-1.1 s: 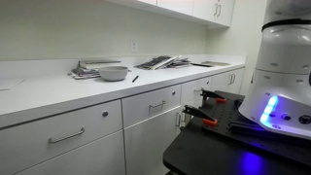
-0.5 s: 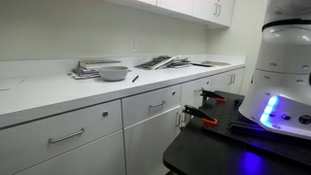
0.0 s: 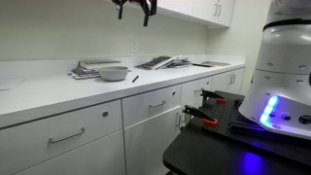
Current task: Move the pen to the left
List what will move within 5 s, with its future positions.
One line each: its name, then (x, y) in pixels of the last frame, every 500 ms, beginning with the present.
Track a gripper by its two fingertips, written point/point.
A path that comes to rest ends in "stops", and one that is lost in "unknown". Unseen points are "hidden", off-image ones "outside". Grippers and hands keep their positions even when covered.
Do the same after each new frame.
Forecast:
black pen: (136, 79) (136, 79) (136, 79) (136, 79) (136, 79) (136, 79) (136, 79) (135, 77) (132, 69) (134, 65) (124, 70)
gripper: (143, 27)/(120, 20) (143, 49)/(125, 45) (147, 58)/(133, 57) (144, 70)/(131, 70) (146, 73)/(132, 72) (145, 76)/(133, 76) (140, 80)/(134, 80) (135, 78)/(133, 78) (132, 70)/(130, 70) (135, 66)/(134, 66) (123, 71)/(121, 70)

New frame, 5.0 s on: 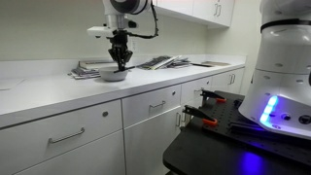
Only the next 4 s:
black pen: (124, 70) (107, 76) (101, 81) (97, 85) (96, 83) (96, 83) (96, 84) stops
gripper: (123, 71)/(121, 70) (103, 78)/(102, 77) (94, 86)/(93, 85) (93, 85)/(93, 85) (93, 84)/(93, 84) (93, 83)/(92, 83) (92, 81)/(88, 77) (90, 64)/(82, 59) (92, 56)/(82, 51)

